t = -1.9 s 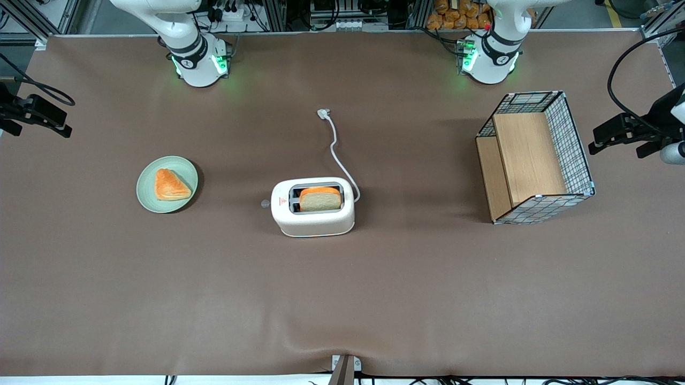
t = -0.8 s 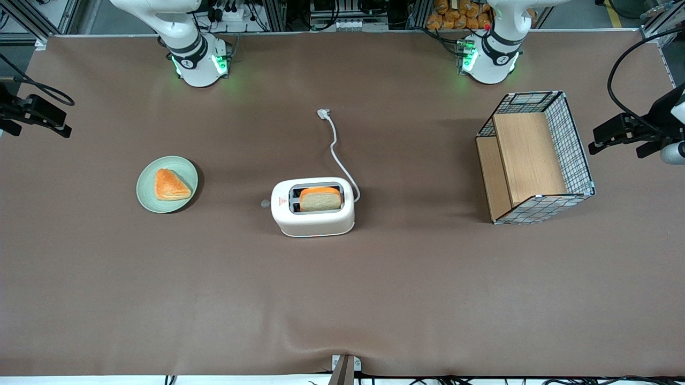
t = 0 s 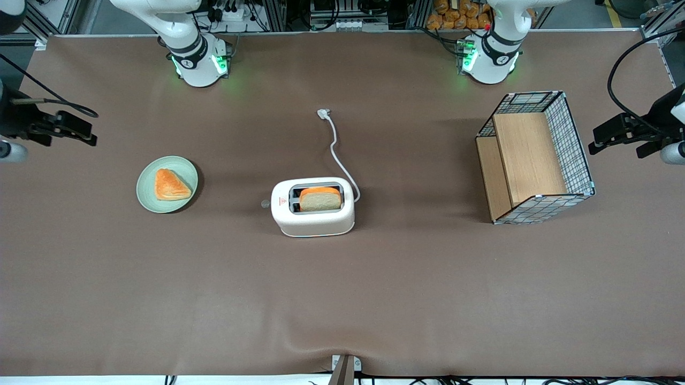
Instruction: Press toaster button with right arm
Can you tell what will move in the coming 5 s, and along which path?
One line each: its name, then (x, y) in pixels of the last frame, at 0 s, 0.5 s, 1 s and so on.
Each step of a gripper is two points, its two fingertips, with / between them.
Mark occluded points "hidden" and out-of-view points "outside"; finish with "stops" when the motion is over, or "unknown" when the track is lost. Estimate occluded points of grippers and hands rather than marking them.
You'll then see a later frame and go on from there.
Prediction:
gripper: (54, 143)/(95, 142) (104, 164)/(131, 162) (175, 178)/(176, 177) (221, 189)/(221, 189) (244, 197)/(244, 197) (254, 201)/(255, 201) (263, 200)/(263, 200) (267, 202)/(267, 202) (268, 203)/(268, 203) stops

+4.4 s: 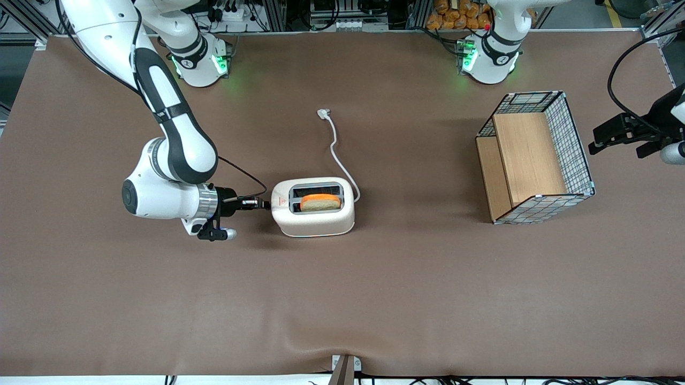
gripper: (268, 205)/(269, 205) (269, 207)/(269, 207) (271, 209)/(271, 209) (271, 209)/(271, 209) (271, 209)/(271, 209) (271, 209)/(271, 209) (270, 209)/(270, 209) (254, 211)/(257, 211) (230, 217)/(248, 216) (176, 230)/(201, 226) (123, 222)/(155, 216)

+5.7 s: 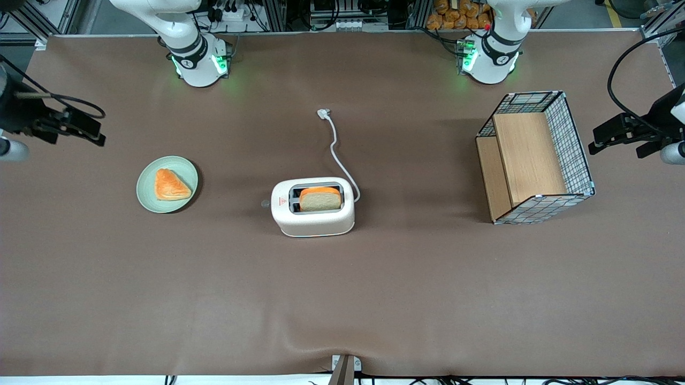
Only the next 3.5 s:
gripper: (58, 139)/(102, 141) (49, 129)/(92, 133) (49, 133)/(92, 136) (45, 136)/(88, 139) stops

